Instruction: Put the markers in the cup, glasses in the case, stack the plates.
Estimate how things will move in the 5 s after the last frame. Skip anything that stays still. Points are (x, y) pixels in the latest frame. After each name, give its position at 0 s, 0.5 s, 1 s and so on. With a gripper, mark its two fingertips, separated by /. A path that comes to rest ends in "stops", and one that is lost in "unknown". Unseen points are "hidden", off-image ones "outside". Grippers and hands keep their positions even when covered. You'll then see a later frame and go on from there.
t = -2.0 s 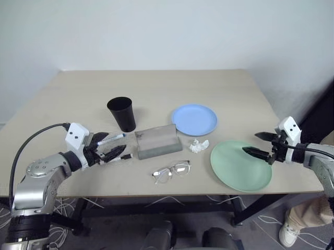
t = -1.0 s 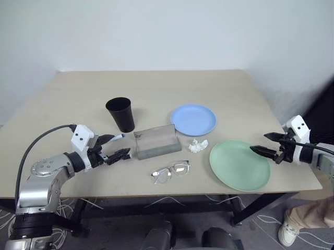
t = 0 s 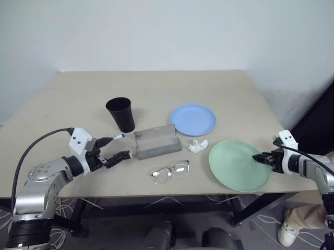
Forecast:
green plate: (240, 166) (222, 126) (206, 113) (196, 119) (185, 119) (181, 119) stops
crumpled white tissue: (198, 146) (196, 146) (194, 146) (190, 145) (187, 145) (186, 145) (186, 146) (186, 139) (184, 121) (182, 103) (187, 108)
clear-framed glasses: (171, 172) (169, 172) (168, 172) (164, 173) (162, 173) stops
gray glasses case: (157, 142) (155, 143) (153, 143) (149, 143) (146, 144) stops
marker with black cap: (115, 159) (113, 160) (111, 161) (106, 164) (104, 165) stops
marker with blue cap: (106, 141) (104, 142) (102, 143) (97, 146) (94, 147) stops
right gripper: (259, 155)/(252, 156) (245, 118)/(241, 118) (227, 108)/(224, 109) (215, 110)/(211, 111) (205, 104)/(201, 107) (200, 111)/(195, 115) (194, 130)/(188, 137) (189, 131)/(184, 138) (187, 115)/(183, 120) (185, 99)/(182, 103) (187, 105)/(185, 107)

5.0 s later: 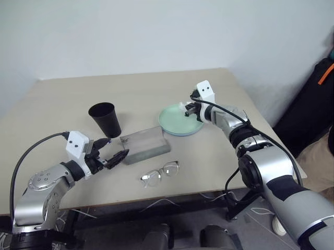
green plate: (182, 119) (181, 119) (182, 119) (183, 119) (186, 119) (183, 118) (186, 118) stops
crumpled white tissue: (187, 108) (193, 119) (193, 119) (195, 119) (197, 119) (195, 118) (198, 118) stops
gray glasses case: (145, 145) (145, 145) (145, 145) (147, 144) (149, 144) (146, 143) (149, 143) stops
marker with blue cap: (92, 148) (92, 148) (92, 148) hidden (97, 146) (94, 147) (98, 145) (101, 144) hidden hidden (100, 145)
left gripper: (111, 139)/(129, 149) (112, 139)/(130, 149) (121, 135)/(138, 148) (126, 133)/(143, 147) (127, 135)/(144, 148) (128, 135)/(145, 148) (130, 133)/(147, 146) (133, 132)/(149, 145) (154, 132)/(167, 151) (158, 142)/(169, 159) (162, 153)/(171, 167)
right gripper: (187, 105)/(185, 107) (194, 103)/(182, 108) (202, 110)/(192, 121) (198, 97)/(187, 111) (198, 97)/(188, 112) (199, 100)/(189, 114) (201, 98)/(190, 113) (200, 99)/(190, 114) (203, 101)/(194, 116) stops

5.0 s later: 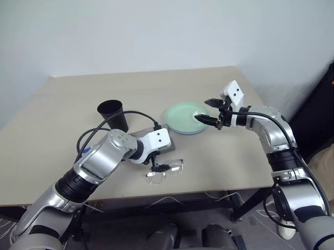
clear-framed glasses: (165, 171) (165, 171) (165, 171) (168, 170) (173, 160) (157, 131) (154, 142) (153, 145) stops
left gripper: (162, 153)/(171, 167) (163, 158)/(170, 170) (163, 159)/(168, 170) (166, 162)/(168, 166) (171, 154)/(173, 157) (155, 125)/(157, 128) (150, 136)/(152, 140) (151, 142)/(152, 144) (151, 142)/(152, 145) (150, 138)/(154, 146) (158, 127)/(161, 135)
right gripper: (204, 102)/(194, 116) (205, 102)/(194, 116) (205, 102)/(195, 116) (205, 102)/(195, 116) (205, 101)/(194, 115) (204, 102)/(194, 116) (205, 103)/(194, 117) (201, 108)/(194, 124) (203, 116)/(199, 134) stops

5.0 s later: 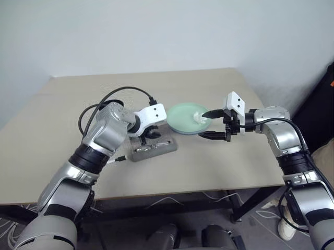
gray glasses case: (152, 142) (153, 143) (154, 148) (154, 149) (155, 150) (155, 150) (154, 150) (156, 149) (157, 148) stops
marker with black cap: (110, 161) (111, 161) (111, 161) (111, 161) (111, 161) (111, 161) (111, 161) (114, 161) (118, 158) (131, 109) (115, 87)
left gripper: (158, 127)/(161, 135) (146, 116)/(151, 122) (151, 130)/(155, 137) (154, 135)/(157, 143) (140, 132)/(143, 142) (127, 137)/(131, 155) (121, 149)/(123, 168) (123, 155)/(124, 163) (128, 153)/(129, 157) (137, 100)/(139, 104) (116, 76)/(119, 78)

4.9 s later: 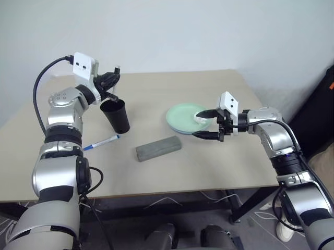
green plate: (189, 118) (190, 118) (190, 118) (188, 117) (188, 117) (188, 117) (187, 118) (189, 118) (193, 118) (197, 118) (200, 118)
crumpled white tissue: (200, 118) (201, 118) (201, 118) (199, 118) (200, 118) (200, 118) (199, 118) (201, 119) (204, 119) (208, 120) (211, 120)
gray glasses case: (159, 148) (159, 148) (159, 148) (158, 148) (158, 148) (158, 148) (158, 148) (159, 148) (162, 148) (165, 147) (169, 147)
marker with black cap: (115, 85) (112, 97) hidden hidden hidden hidden hidden hidden hidden hidden hidden
marker with blue cap: (101, 143) (103, 142) (102, 142) (100, 143) (100, 142) (101, 142) (100, 143) (105, 144) (115, 147) (121, 150) (125, 151)
left gripper: (116, 73)/(120, 76) (112, 86)/(116, 87) (102, 80)/(116, 83) (99, 101)/(111, 111) (95, 121)/(106, 131) (91, 135)/(102, 142) (86, 146)/(98, 150) (92, 150)/(103, 153) (105, 150)/(114, 157) (118, 149)/(125, 158) (128, 145)/(135, 156)

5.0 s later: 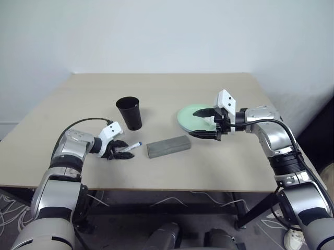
marker with blue cap: (125, 151) (124, 152) (128, 150) (139, 109) (125, 81) (114, 88) (119, 94) (124, 101) (131, 99) (129, 86) (116, 74)
left gripper: (128, 145)/(135, 156) (130, 145)/(134, 151) (135, 143)/(138, 147) (144, 101)/(148, 104) (126, 71)/(130, 73) (114, 78)/(118, 80) (119, 85)/(124, 87) (125, 92)/(129, 94) (133, 89)/(137, 91) (130, 76)/(135, 78) (115, 64)/(120, 65)

